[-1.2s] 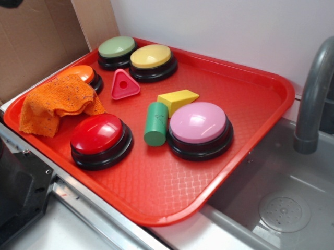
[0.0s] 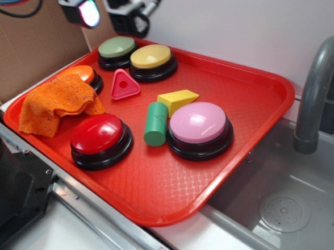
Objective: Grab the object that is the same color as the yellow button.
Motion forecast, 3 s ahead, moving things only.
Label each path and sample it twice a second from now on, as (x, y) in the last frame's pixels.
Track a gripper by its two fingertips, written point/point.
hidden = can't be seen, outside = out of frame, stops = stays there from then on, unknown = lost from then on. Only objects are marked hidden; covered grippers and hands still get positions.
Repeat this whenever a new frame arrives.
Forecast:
yellow wedge block: (176, 101) (176, 101) (176, 101) (175, 102) (174, 103) (170, 97) (170, 37)
green cylinder block: (156, 124) (156, 124) (156, 124) (155, 124) (153, 125) (152, 126) (146, 128)
robot's right gripper: (95, 26)/(134, 31) (147, 51)/(188, 55) (165, 82)/(203, 88) (160, 98)/(198, 103) (161, 103)/(194, 108) (159, 101)/(186, 105) (163, 32)/(192, 33)

